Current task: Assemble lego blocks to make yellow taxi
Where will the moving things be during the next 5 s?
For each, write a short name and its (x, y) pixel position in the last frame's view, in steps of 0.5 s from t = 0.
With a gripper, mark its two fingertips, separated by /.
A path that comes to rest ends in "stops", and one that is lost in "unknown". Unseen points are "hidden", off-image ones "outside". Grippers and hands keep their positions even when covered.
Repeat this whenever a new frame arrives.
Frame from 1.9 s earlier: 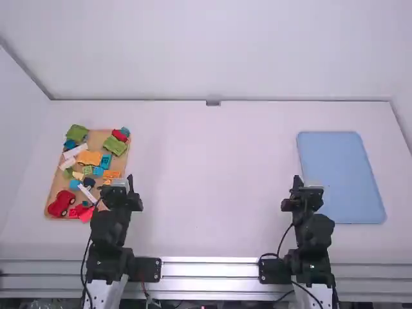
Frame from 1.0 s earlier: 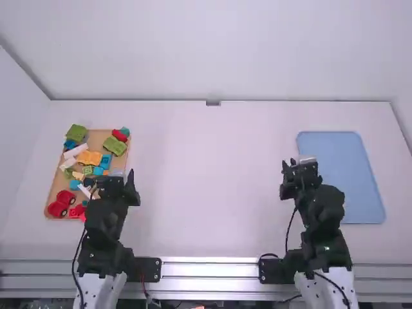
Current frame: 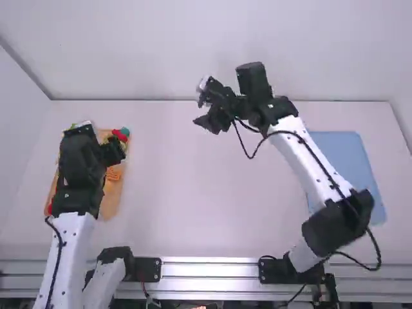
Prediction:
robot's left gripper: (93, 145)/(117, 137) (81, 134)/(108, 121) (81, 135)/(107, 121) (81, 138)/(107, 124) (48, 162)/(73, 140) (41, 168)/(57, 141) (74, 153)/(89, 129) (75, 157)/(91, 135) (87, 166)/(96, 148) (89, 164)/(96, 148) (91, 165)/(97, 151)
robot's right gripper: (195, 121)/(204, 100) (164, 136)/(166, 111) (156, 135)/(160, 108) (164, 139)/(173, 112) (162, 141)/(169, 114) (161, 140)/(169, 113) (161, 140)/(168, 113) (160, 144)/(164, 115) stops

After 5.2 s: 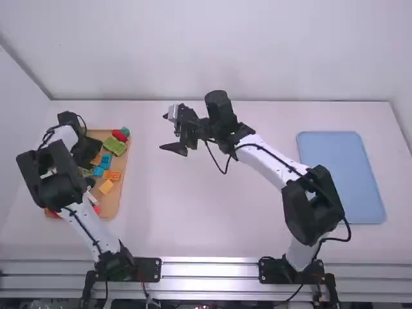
yellow wheeled car base: (89, 158) (84, 154) (79, 149) (163, 142) (189, 164) (208, 180) stops
robot's left gripper: (91, 166)/(98, 151) (93, 164)/(99, 154) (78, 155)/(86, 143) (138, 150)/(152, 151) (186, 164)/(193, 176) (202, 175)/(201, 190) (195, 158)/(200, 181) (119, 136)/(144, 138) (74, 163)/(93, 143) (61, 181)/(75, 156) (60, 179)/(76, 155)
robot's right gripper: (161, 146)/(164, 117) (161, 146)/(164, 117) (166, 141)/(170, 113) (186, 143)/(192, 114) (210, 153)/(220, 121) (214, 164)/(232, 134) (213, 150)/(231, 122) (184, 137)/(193, 109) (165, 140)/(169, 112) (153, 152)/(153, 122) (153, 153)/(153, 124)

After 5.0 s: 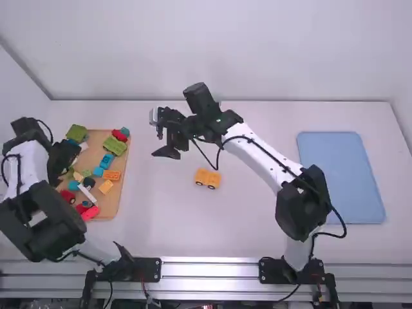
small pale yellow brick: (78, 176) (78, 176) (78, 176) (78, 176) (78, 176) (79, 177) hidden hidden hidden (144, 132) (171, 129)
robot's left gripper: (60, 179)/(76, 155) (62, 170)/(81, 149) (71, 173)/(82, 161) (75, 173)/(82, 165) (73, 180)/(79, 173) (77, 181)/(82, 175) (80, 185)/(85, 178) (82, 184)/(84, 180) (73, 153)/(76, 149) (130, 136)/(135, 136) (170, 129)/(174, 131)
robot's right gripper: (153, 153)/(153, 124) (151, 150)/(152, 121) (151, 150)/(152, 122) (151, 150)/(152, 122) (151, 150)/(152, 122) (151, 150)/(152, 122) (152, 151)/(153, 122) (152, 151)/(153, 123) (151, 146)/(155, 118) (174, 117)/(186, 97) (188, 129)/(199, 116)

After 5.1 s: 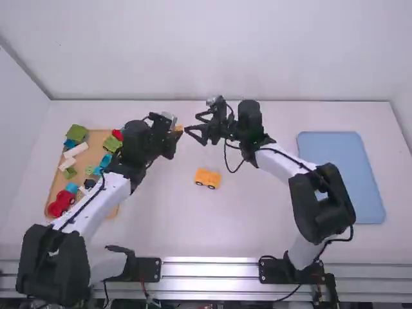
small pale yellow brick: (178, 129) (187, 126) (191, 128) (193, 129) (195, 132) (194, 136) (194, 141) (192, 143) (191, 142) (188, 144) (184, 149)
robot's left gripper: (176, 130)/(180, 132) (185, 126)/(189, 128) (190, 129)/(194, 131) (194, 128)/(197, 131) (187, 127)/(206, 138) (185, 124)/(191, 143) (191, 134)/(191, 155) (195, 138)/(194, 154) (195, 143)/(195, 148) (192, 142)/(194, 145) (180, 154)/(186, 156)
robot's right gripper: (186, 128)/(196, 116) (185, 130)/(194, 123) (186, 128)/(195, 121) (189, 125)/(193, 122) (195, 123)/(199, 120) (195, 132)/(196, 126) (191, 141)/(191, 134) (190, 142)/(189, 136) (189, 142)/(189, 136) (193, 137)/(204, 119) (210, 121)/(239, 112)

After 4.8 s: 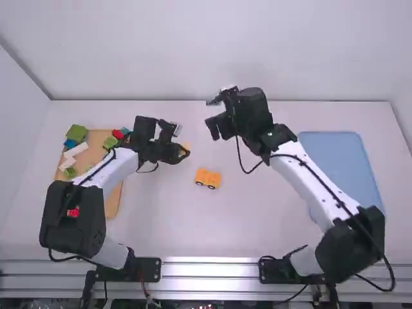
small pale yellow brick: (184, 149) hidden hidden hidden hidden (179, 178) stops
robot's left gripper: (183, 152)/(188, 153) (171, 163)/(178, 163) (172, 174)/(179, 173) (176, 178)/(181, 173) (179, 182)/(180, 176) (180, 189)/(182, 165) (160, 156)/(174, 133) (138, 120)/(166, 122) (164, 143)/(170, 165) (177, 159)/(181, 183) (177, 167)/(180, 189)
robot's right gripper: (206, 121)/(231, 108) (216, 131)/(244, 124) (219, 128)/(248, 123) (219, 128)/(248, 123) (219, 128)/(248, 123) (219, 128)/(248, 123) (207, 134)/(234, 122) (210, 169)/(220, 141) (210, 170)/(214, 140) stops

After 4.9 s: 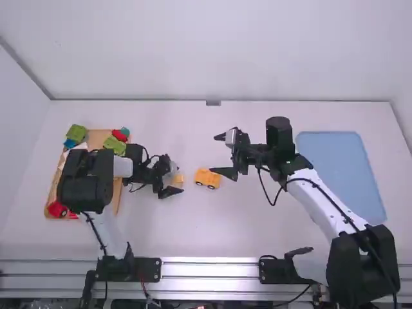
small pale yellow brick: (178, 178) (179, 179) (180, 179) (176, 180) (187, 174) (194, 172) (194, 173) (196, 177) (203, 182) (205, 179) (206, 180)
robot's left gripper: (179, 169)/(183, 191) (178, 172)/(179, 184) (181, 176)/(182, 184) (178, 178)/(179, 185) (192, 166)/(192, 173) (196, 170)/(195, 177) (196, 171)/(195, 178) (196, 173)/(195, 180) (205, 180)/(204, 187) (206, 176)/(206, 183) (208, 176)/(208, 183)
robot's right gripper: (210, 168)/(214, 139) (203, 172)/(206, 142) (202, 173)/(205, 143) (209, 174)/(214, 146) (212, 193)/(223, 168) (211, 190)/(220, 169) (205, 191)/(212, 169) (209, 185)/(211, 171) (212, 189)/(212, 175) (212, 190)/(211, 169) (213, 188)/(213, 171)

